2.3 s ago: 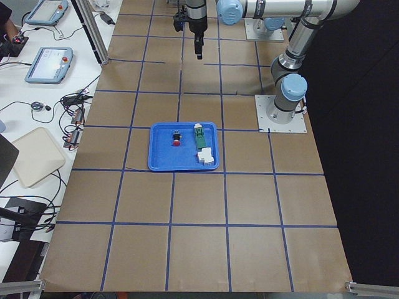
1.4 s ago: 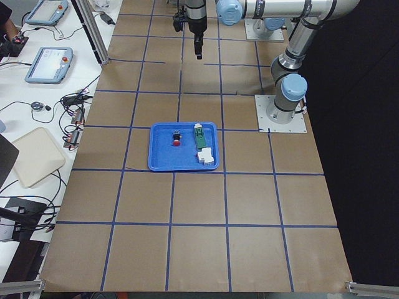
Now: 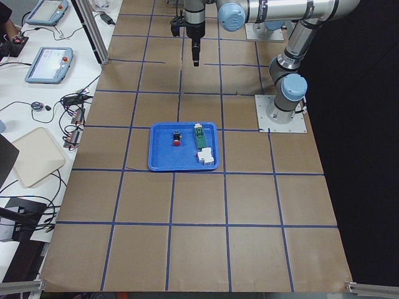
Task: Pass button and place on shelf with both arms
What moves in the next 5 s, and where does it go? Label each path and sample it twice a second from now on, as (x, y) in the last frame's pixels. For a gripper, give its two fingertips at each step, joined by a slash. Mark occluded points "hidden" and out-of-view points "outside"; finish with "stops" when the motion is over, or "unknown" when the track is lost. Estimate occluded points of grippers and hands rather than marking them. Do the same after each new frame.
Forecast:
robot's left gripper: (197, 67)/(197, 55) (194, 90)/(185, 78) (191, 113)/(173, 104) (184, 122)/(165, 119) (182, 128)/(163, 127) (181, 136)/(163, 137) (183, 139)/(166, 141) (185, 141)/(168, 143) (185, 142)/(169, 143) (180, 141)/(173, 142) (177, 125)/(169, 126)

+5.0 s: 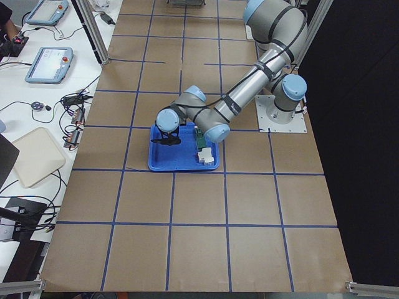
robot's left gripper: (176, 123)/(169, 123) (172, 81)/(165, 82) (179, 44)/(171, 45) (184, 23)/(177, 25) (189, 14)/(182, 16) (193, 9)/(186, 11) (195, 8)/(188, 9) (197, 6)/(190, 8) (198, 5)/(191, 6) stops
robot's right gripper: outside outside outside outside (207, 1)/(192, 0) (206, 0)/(191, 0) outside outside outside (203, 0)/outside (203, 3)/(188, 1)

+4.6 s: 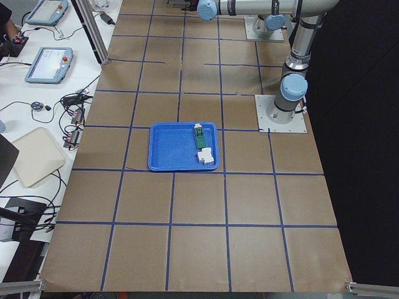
robot's left gripper: (199, 4)/(192, 5) (199, 3)/(192, 4) (199, 3)/(192, 4) (199, 3)/(192, 4) (200, 2)/(191, 3) (198, 2)/(189, 4) (196, 6)/(185, 8) (186, 29)/(170, 26) (183, 53)/(169, 44) (191, 59)/(182, 48) (202, 53)/(194, 43)
robot's right gripper: (203, 1)/outside (202, 3)/(188, 2) (199, 4)/(191, 3) (198, 3)/(191, 2) (197, 3)/(191, 2) (196, 3)/(192, 3) (196, 3)/(192, 2) (193, 0)/outside outside outside outside

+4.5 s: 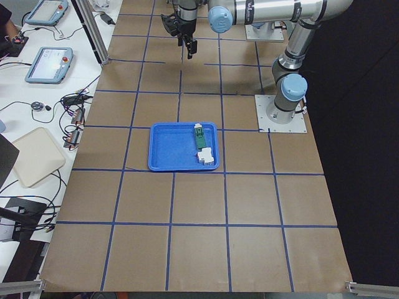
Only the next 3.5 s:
robot's left gripper: (190, 59)/(182, 48) (202, 53)/(194, 43) (201, 52)/(197, 40) (201, 50)/(201, 37) (203, 53)/(205, 40) (205, 56)/(205, 43) stops

